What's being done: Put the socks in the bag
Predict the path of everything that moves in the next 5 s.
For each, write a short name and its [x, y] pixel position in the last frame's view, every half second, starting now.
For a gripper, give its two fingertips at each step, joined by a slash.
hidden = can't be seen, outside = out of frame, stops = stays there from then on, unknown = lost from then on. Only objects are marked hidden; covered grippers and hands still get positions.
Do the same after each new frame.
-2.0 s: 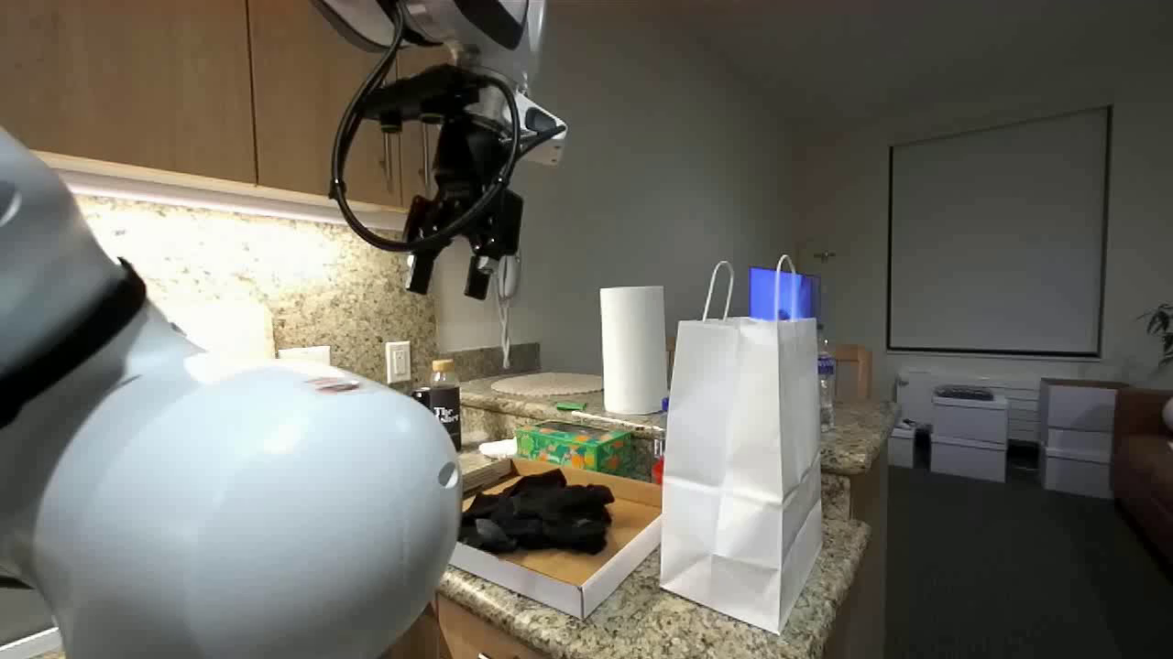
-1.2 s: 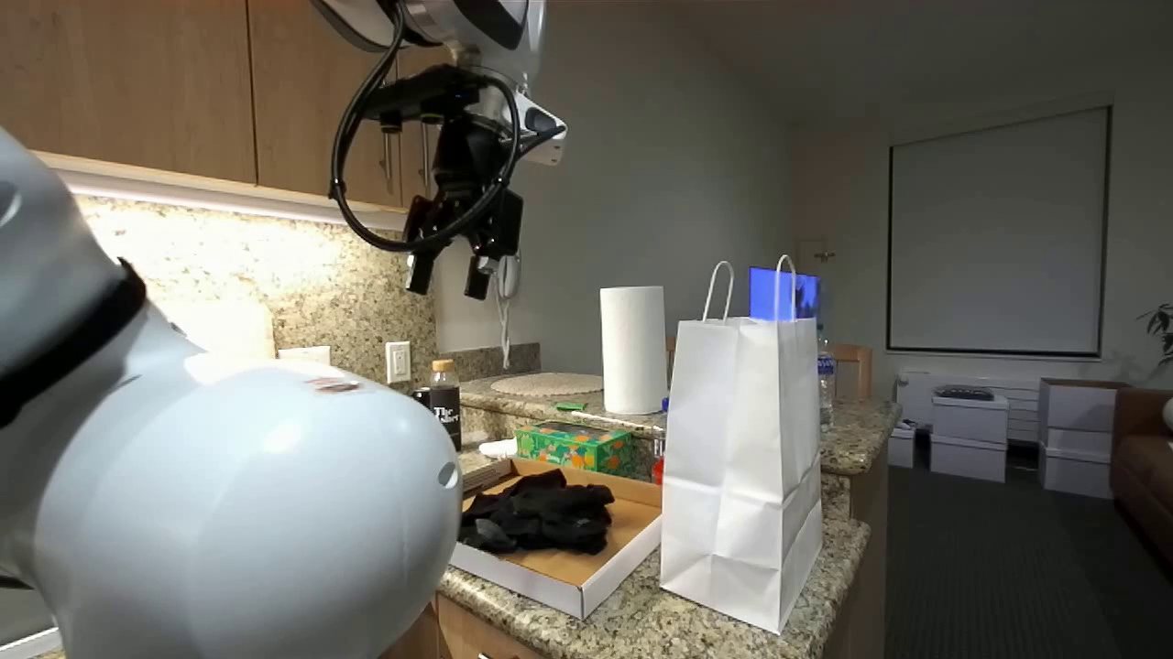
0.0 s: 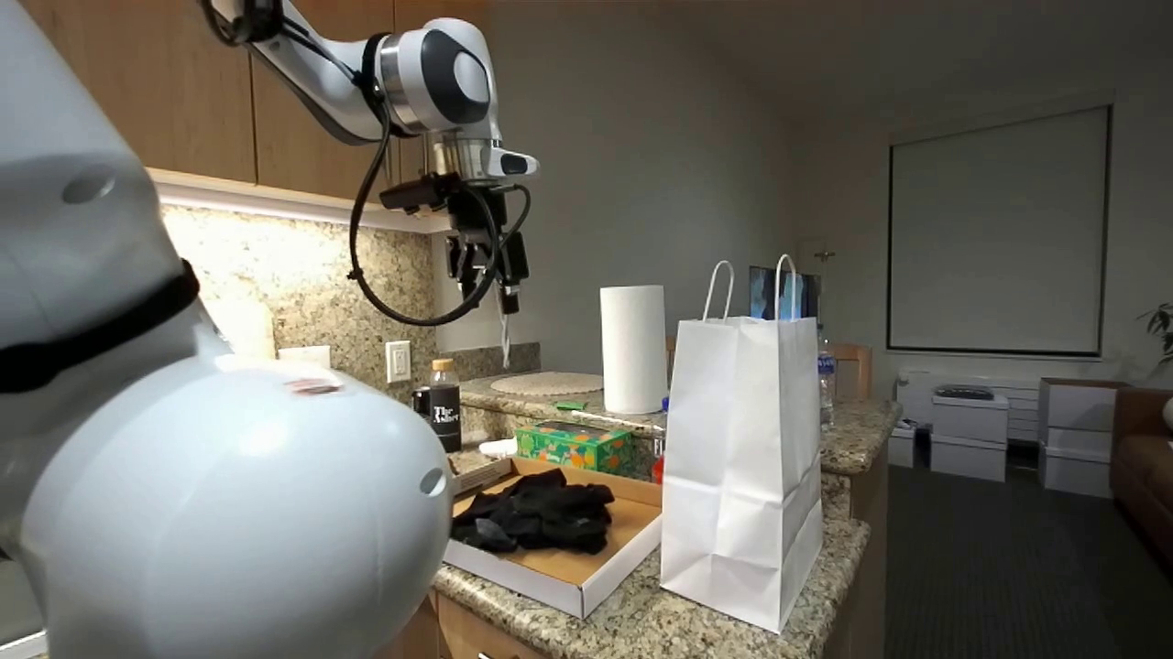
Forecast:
black sock: [517, 496] [517, 496] [517, 496] [517, 496] [517, 496] [517, 496] [517, 496] [515, 498] [511, 501] [507, 475] [503, 447]
gripper: [510, 313]/[475, 309] [517, 327]/[481, 320] [550, 386]/[515, 374] [531, 453]/[497, 438] [535, 472]/[502, 460] [536, 491]/[503, 482] [532, 504]/[510, 497] [520, 504]/[513, 502] [515, 502]/[512, 501] [507, 480]/[504, 479] [490, 438]/[487, 438]

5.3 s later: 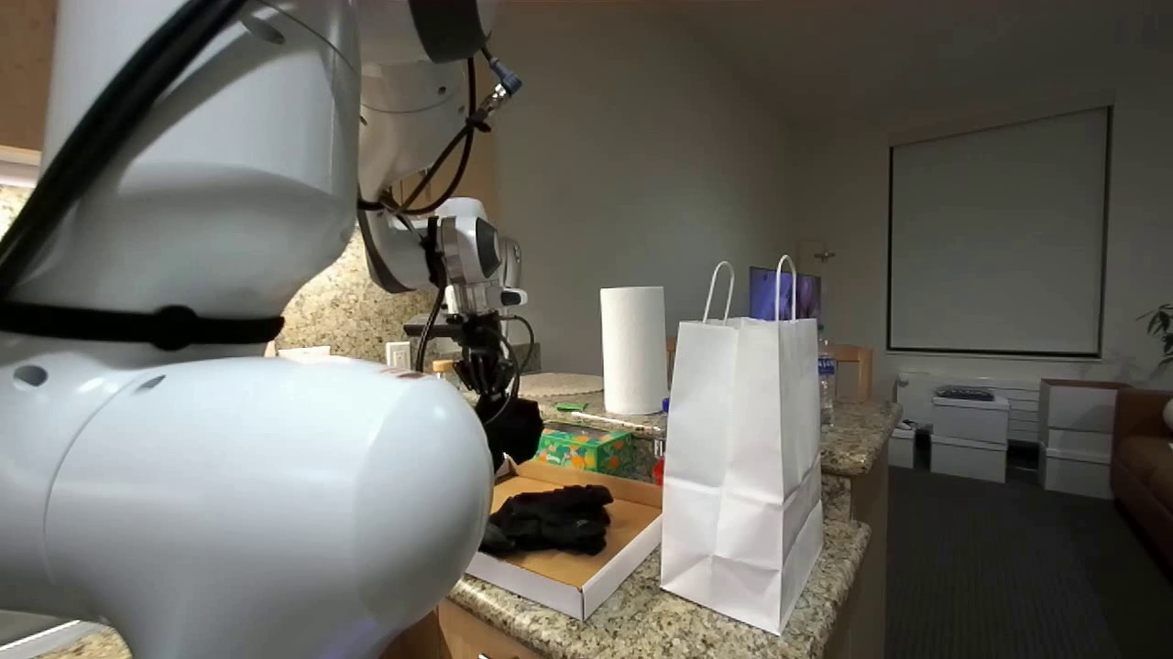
black sock: [500, 432] [513, 377] [540, 311] [586, 236] [647, 195] [714, 186] [759, 200] [758, 235] [740, 246] [726, 257] [726, 276]
gripper: [494, 413]/[490, 413] [505, 361]/[502, 361] [532, 291]/[528, 292] [584, 214]/[580, 214] [646, 154]/[643, 154] [719, 144]/[716, 144] [765, 179]/[764, 179] [754, 221]/[752, 220] [731, 227]/[730, 227] [705, 230]/[704, 230] [695, 252]/[694, 251]

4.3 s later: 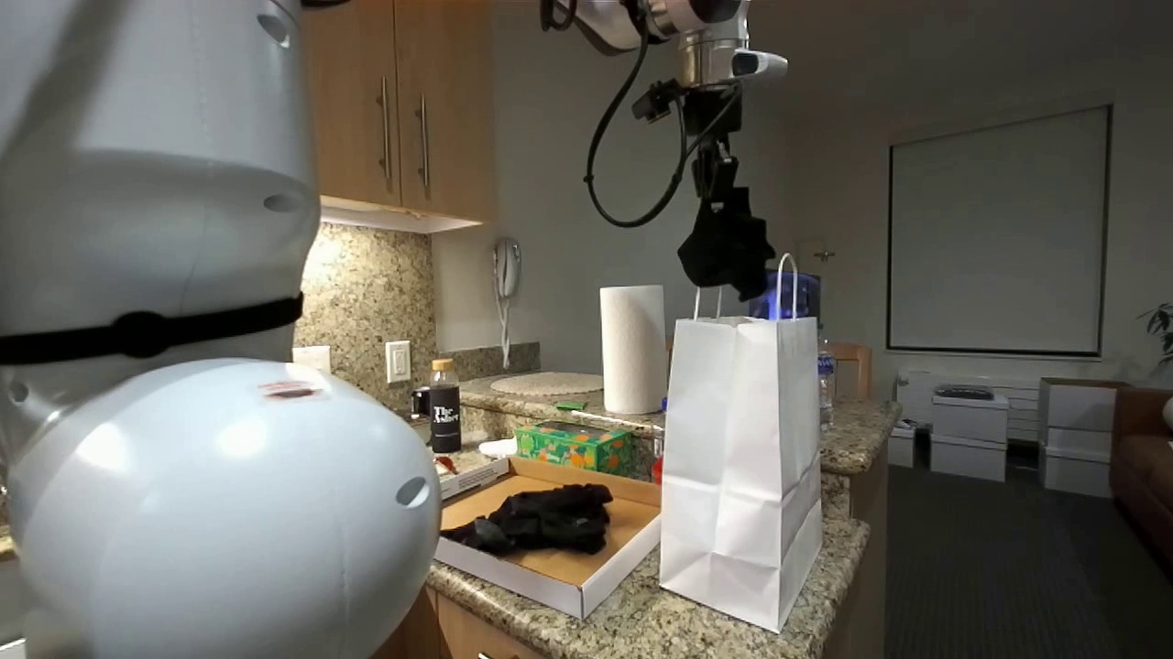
black sock: [726, 251] [726, 270] [726, 289] [727, 270] [718, 227] [742, 235] [745, 255] [730, 288] [729, 302] stops
white paper bag: [742, 465] [741, 466] [740, 467] [740, 467] [740, 465] [740, 465] [740, 465] [735, 465] [720, 464] stops
gripper: [716, 229]/[714, 229] [695, 240]/[693, 239] [709, 267]/[708, 266] [716, 243]/[715, 241] [713, 200]/[711, 197] [739, 200]/[738, 197] [736, 223]/[735, 220] [728, 266]/[727, 263] [738, 280]/[735, 270] [741, 282]/[736, 258] [740, 275]/[732, 247]

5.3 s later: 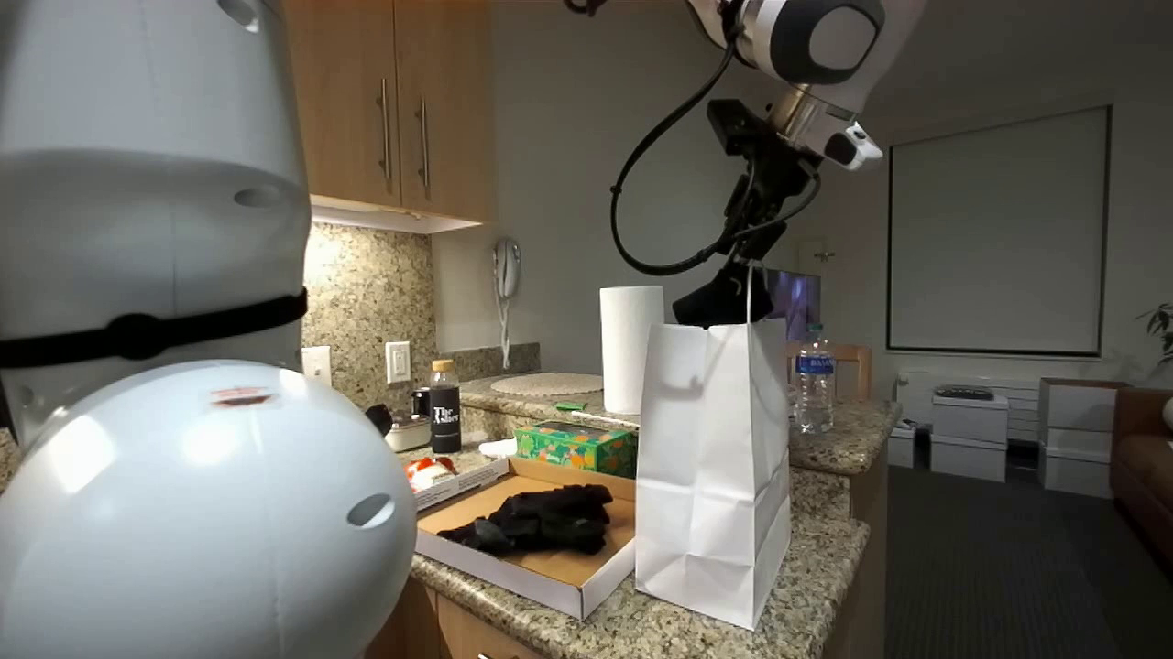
gripper: [729, 276]/[722, 254] [719, 269]/[717, 263] [715, 262]/[713, 259] [694, 245]/[691, 238] [682, 245]/[670, 223] [686, 256]/[668, 226] [681, 286]/[665, 256] [672, 313]/[662, 291] [665, 315]/[662, 308] [665, 309]/[664, 307] [673, 311]/[664, 295]

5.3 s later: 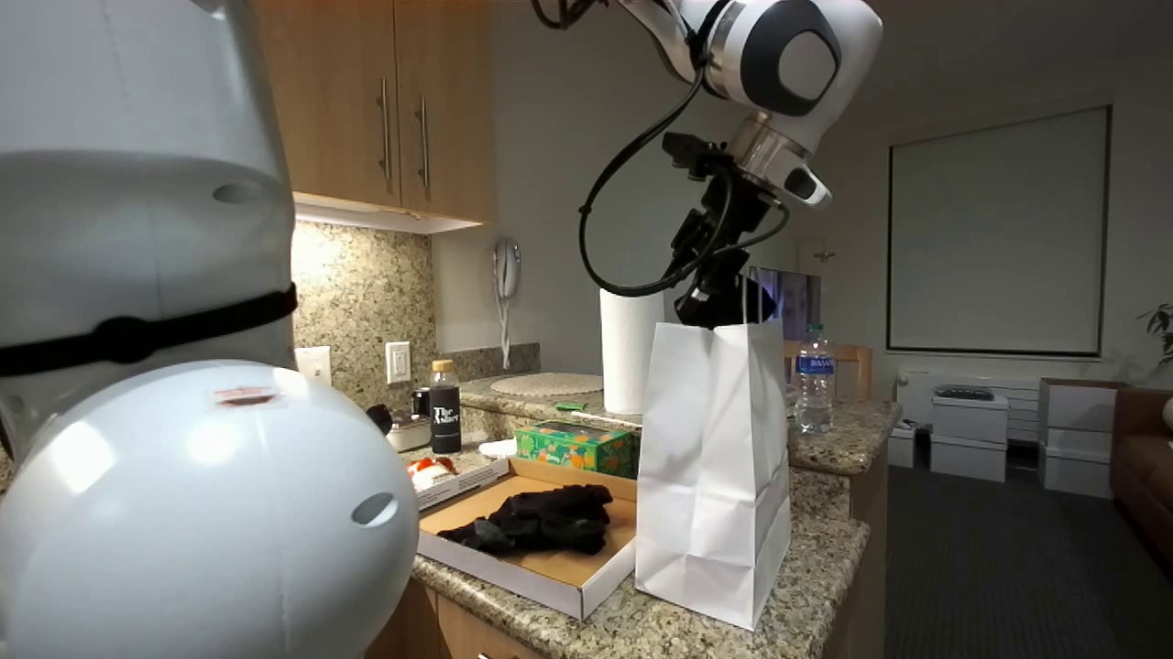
black sock: [724, 306] [724, 306] [718, 304] [712, 279] [706, 251] [713, 242] [720, 244] [716, 274] [714, 303] [711, 329] hidden
gripper: [683, 313]/[668, 288] [682, 316]/[672, 300] [677, 308]/[676, 306] [673, 297]/[671, 294] [666, 251]/[664, 249] [672, 210]/[670, 208] [678, 233]/[676, 231] [667, 260]/[665, 258] [668, 280]/[665, 274] [682, 286]/[670, 266] [689, 281]/[671, 251]

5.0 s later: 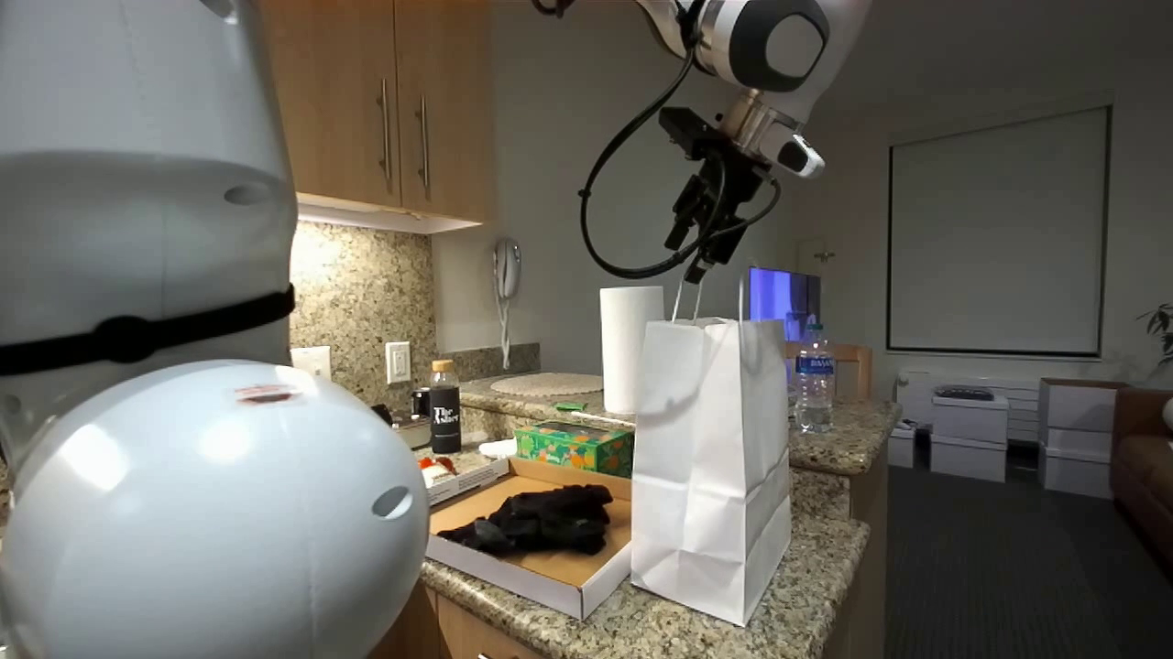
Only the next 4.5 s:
gripper: [689, 281]/[671, 251] [664, 245]/[641, 218] [612, 234]/[577, 220] [581, 289]/[539, 285] [560, 347]/[516, 346] [541, 410]/[496, 407] [540, 415]/[495, 411] [554, 445]/[508, 440] [579, 490]/[532, 480] [572, 515]/[527, 499]

